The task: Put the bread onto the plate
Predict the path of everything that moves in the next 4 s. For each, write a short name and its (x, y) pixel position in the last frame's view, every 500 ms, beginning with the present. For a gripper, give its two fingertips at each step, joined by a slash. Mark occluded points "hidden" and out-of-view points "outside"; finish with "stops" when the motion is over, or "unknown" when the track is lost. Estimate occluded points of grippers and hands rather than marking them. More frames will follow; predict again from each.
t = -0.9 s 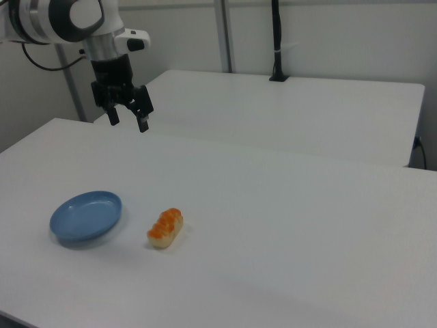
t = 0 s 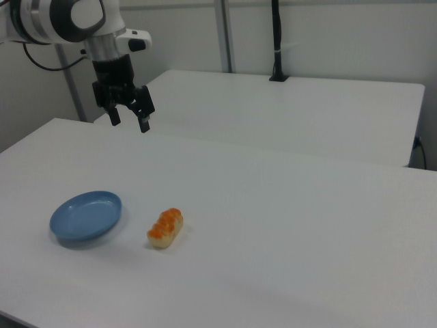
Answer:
orange-topped bread roll: (165, 228) (165, 228) (165, 228) (150, 219) (133, 209) (115, 199) (96, 206) (84, 212) (85, 211)
gripper: (145, 131)/(118, 125) (154, 145)/(127, 139) (174, 203)/(149, 196) (179, 228)/(154, 222) (170, 233)/(159, 230) (129, 206)/(118, 205) (84, 210)/(74, 209) (95, 217)/(78, 214) (99, 185)/(77, 182)

